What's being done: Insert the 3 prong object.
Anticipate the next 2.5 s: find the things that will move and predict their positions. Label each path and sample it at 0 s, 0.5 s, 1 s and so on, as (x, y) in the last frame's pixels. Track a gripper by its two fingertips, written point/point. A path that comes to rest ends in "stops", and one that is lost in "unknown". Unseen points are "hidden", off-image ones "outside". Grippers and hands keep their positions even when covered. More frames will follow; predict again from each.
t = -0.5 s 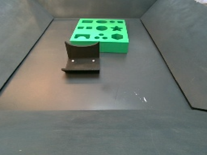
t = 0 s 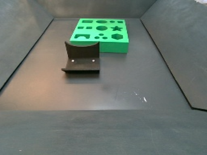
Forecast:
orange three-prong peg: hidden (100, 3) (94, 9) (96, 14) (100, 20) (99, 22)
robot gripper: outside outside (91, 3)/(104, 4) (93, 11)/(105, 12) (97, 19)/(110, 21) (95, 21)/(108, 23)

